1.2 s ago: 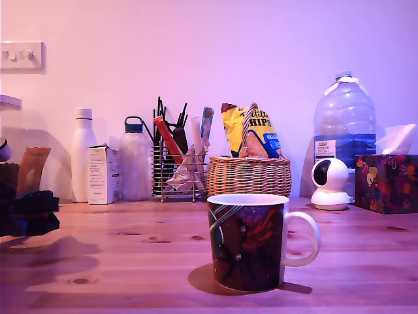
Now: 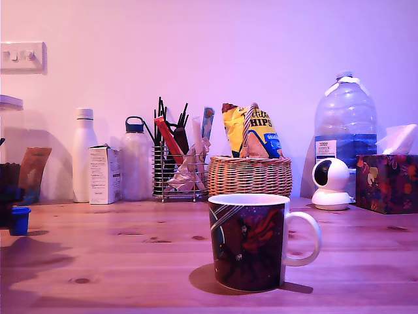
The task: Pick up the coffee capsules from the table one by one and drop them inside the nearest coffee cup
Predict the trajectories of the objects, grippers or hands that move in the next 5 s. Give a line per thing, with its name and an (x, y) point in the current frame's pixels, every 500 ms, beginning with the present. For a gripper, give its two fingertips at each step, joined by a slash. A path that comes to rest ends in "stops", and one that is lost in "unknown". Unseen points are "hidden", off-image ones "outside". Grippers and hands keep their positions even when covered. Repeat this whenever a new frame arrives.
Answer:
blue coffee capsule: (18, 221) (18, 221) (18, 221) (18, 221) hidden hidden (53, 165) (91, 141) (112, 132) (125, 131) (128, 140)
gripper: outside/(18, 226) outside/(21, 225) outside/(30, 219) (6, 226)/(36, 224) (14, 229)/(29, 227) (21, 228)/(36, 226) (56, 182)/(69, 179) (109, 149)/(121, 145) (125, 141)/(137, 136) (132, 159)/(143, 153) (133, 159)/(144, 154)

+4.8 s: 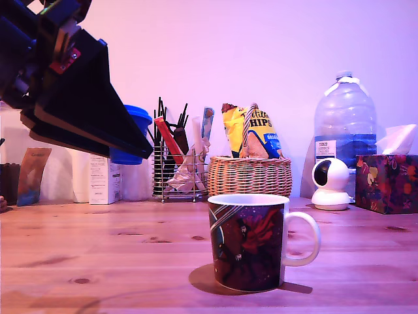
blue coffee capsule: (129, 134) (127, 150) (170, 169) (201, 169) (227, 167) (234, 175) (240, 186) (243, 204) (244, 211) stops
gripper: (135, 159)/(146, 153) (135, 183)/(147, 181) (179, 187)/(192, 187) (215, 177)/(229, 177) (230, 201)/(244, 203) (238, 197)/(253, 198) (230, 196)/(259, 199) (222, 140)/(239, 138) (173, 102)/(173, 102) (80, 136)/(80, 136) (7, 132)/(7, 132)

